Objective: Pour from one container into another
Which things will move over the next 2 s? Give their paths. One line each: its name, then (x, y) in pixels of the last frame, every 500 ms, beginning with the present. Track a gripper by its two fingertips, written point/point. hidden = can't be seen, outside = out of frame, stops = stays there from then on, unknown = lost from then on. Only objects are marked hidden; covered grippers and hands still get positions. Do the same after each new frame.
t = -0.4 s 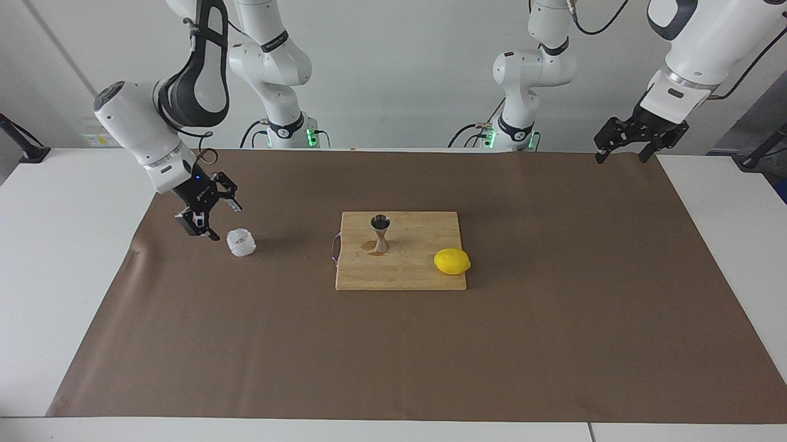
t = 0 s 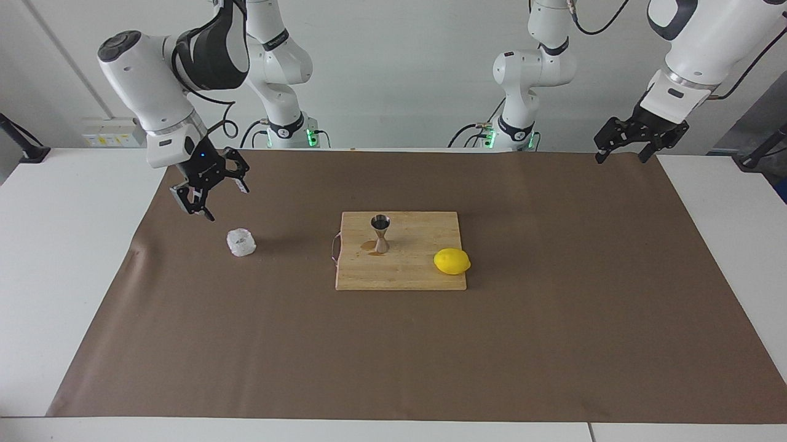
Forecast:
robot's right gripper: (213, 218)/(245, 193) (203, 192)/(249, 182) (192, 166)/(237, 169) (190, 162)/(233, 166) (188, 162)/(231, 166)

